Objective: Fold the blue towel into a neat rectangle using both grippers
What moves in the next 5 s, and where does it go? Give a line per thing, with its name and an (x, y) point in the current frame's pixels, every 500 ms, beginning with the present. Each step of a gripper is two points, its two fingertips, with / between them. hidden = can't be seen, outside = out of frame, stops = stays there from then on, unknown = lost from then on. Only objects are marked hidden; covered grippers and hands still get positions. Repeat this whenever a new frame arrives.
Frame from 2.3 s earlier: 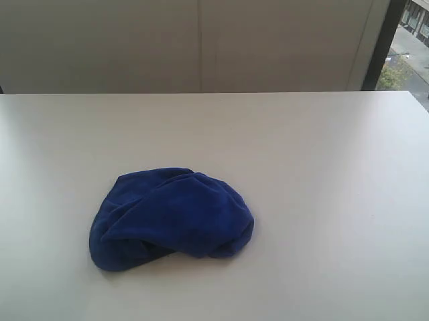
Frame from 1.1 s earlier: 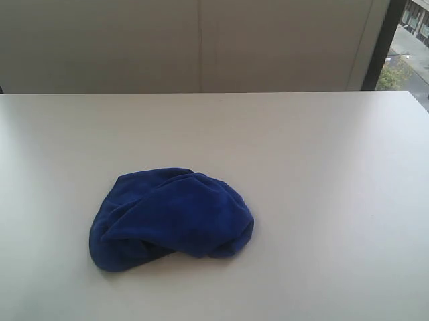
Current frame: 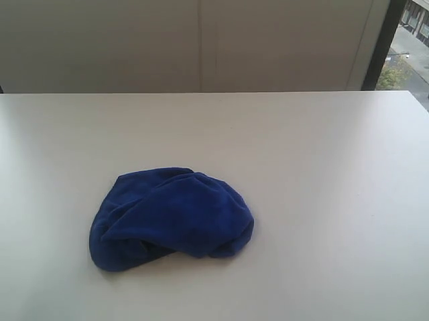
robot's left gripper: outside outside outside outside outside outside outside outside (28, 144)/(31, 145) (133, 132)/(135, 132) (59, 145)/(61, 145)
robot's right gripper: outside outside outside outside outside outside outside outside (358, 141)/(358, 141) (263, 136)/(263, 136) (169, 179)/(174, 170)

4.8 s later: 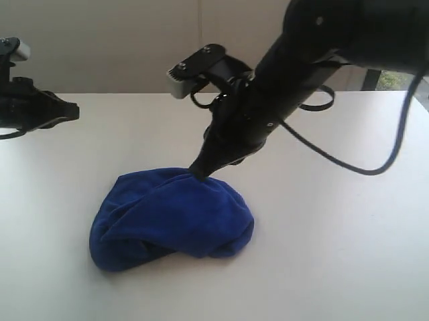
blue towel: (169, 217) (169, 217) (169, 217) (169, 217) (170, 217) (172, 217) (185, 215) (227, 208) (232, 207) stops
robot's left gripper: (83, 112)/(85, 112) (21, 151)/(24, 151) (59, 202)/(61, 203) (101, 171)/(103, 172) (100, 170)/(122, 171) (103, 179)/(125, 178) (108, 181)/(129, 179) (124, 167)/(141, 170) (169, 234)/(164, 266) (165, 241)/(160, 277) (165, 246)/(154, 285)
robot's right gripper: (210, 160)/(210, 160) (153, 185)/(162, 158) (136, 208)/(144, 180) (115, 233)/(122, 199) (128, 244)/(131, 225) (181, 197)/(181, 196) (255, 167)/(255, 166) (308, 123)/(308, 122) (311, 118)/(311, 117) (300, 126)/(303, 122) (293, 135)/(323, 113)

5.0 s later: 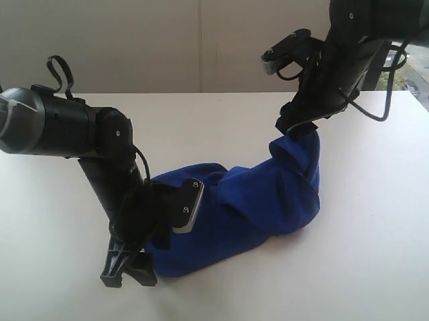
blue towel: (233, 207) (233, 207) (233, 207) (233, 207) (236, 199) (232, 190) (198, 175) (156, 165) (124, 165) (113, 171) (119, 177)
robot's left gripper: (165, 246)/(154, 285) (173, 236)/(162, 277) (171, 249)/(159, 291) (181, 249)/(172, 279) (158, 260)/(157, 264) (134, 177)/(133, 181) (121, 102)/(120, 106) (88, 47)/(88, 52) (49, 41)/(50, 46) (41, 65)/(42, 69) (50, 77)/(51, 81)
robot's right gripper: (293, 135)/(323, 113) (313, 99)/(348, 79) (322, 93)/(359, 77) (320, 93)/(356, 78) (316, 99)/(349, 81) (264, 122)/(277, 101) (211, 144)/(220, 115) (224, 186)/(231, 159) (221, 183)/(223, 149) (206, 164)/(205, 135) (203, 153)/(203, 153)

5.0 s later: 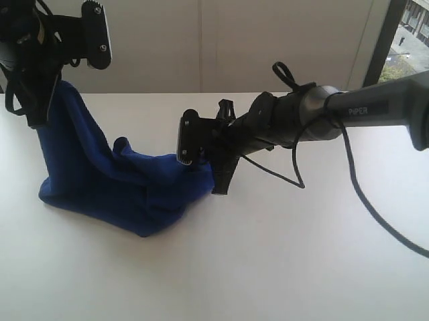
blue towel: (119, 177) (121, 177) (123, 177) (123, 178) (123, 178) (123, 178) (123, 178) (132, 174) (152, 165) (171, 148) (170, 159)
robot's left gripper: (50, 77)/(51, 81) (51, 79)/(52, 83) (56, 82)/(57, 86) (59, 85)/(60, 89) (59, 86)/(60, 90) (61, 87)/(62, 91) (61, 88)/(62, 91) (60, 88)/(61, 92) (44, 100)/(45, 104) (17, 85)/(19, 90) (26, 96)/(28, 100)
robot's right gripper: (203, 156)/(203, 155) (203, 131)/(205, 129) (229, 131)/(229, 131) (209, 157)/(209, 139) (206, 163)/(204, 145) (207, 168)/(206, 151) (205, 165)/(204, 150) (207, 165)/(207, 165) (246, 102)/(246, 102) (295, 37)/(295, 36) (315, 33)/(315, 33)

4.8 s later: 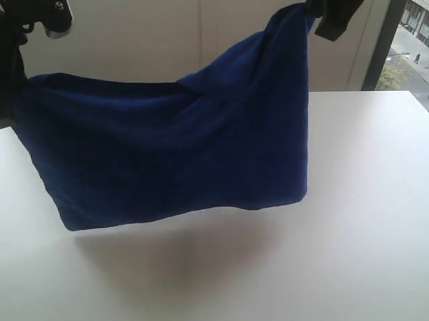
blue towel: (174, 137) (161, 202) (170, 196) (192, 163) (210, 127) (159, 196) (135, 224) stops
robot's left gripper: (16, 80)/(17, 84) (40, 135)/(41, 139) (45, 138)/(46, 142) (57, 106)/(59, 110) (37, 60)/(39, 64) outside outside outside outside stops
robot's right gripper: (317, 7)/(317, 7) (293, 128)/(294, 128) (311, 129)/(311, 129) (351, 78)/(351, 78) (411, 30)/(411, 30) (423, 45)/(423, 45) (366, 124)/(367, 122) (319, 188)/(324, 165) (315, 218)/(319, 196) (314, 235)/(317, 216) (315, 233)/(315, 231)

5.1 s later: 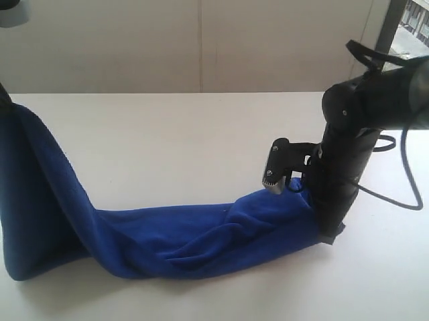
blue towel: (134, 223) (131, 222) (137, 225) (142, 227) (143, 227) (143, 227) (143, 227) (141, 223) (151, 217) (173, 233) (181, 274)
robot's left gripper: outside outside outside outside outside (2, 108)/(4, 113) (2, 108)/(4, 113) outside outside outside outside
robot's right gripper: (319, 220)/(319, 219) (325, 195)/(325, 193) (324, 227)/(327, 210) (326, 242)/(330, 218) (353, 287)/(353, 260) (346, 268)/(345, 243) (349, 269)/(348, 259) (360, 232)/(360, 232) (427, 159)/(427, 159) outside outside

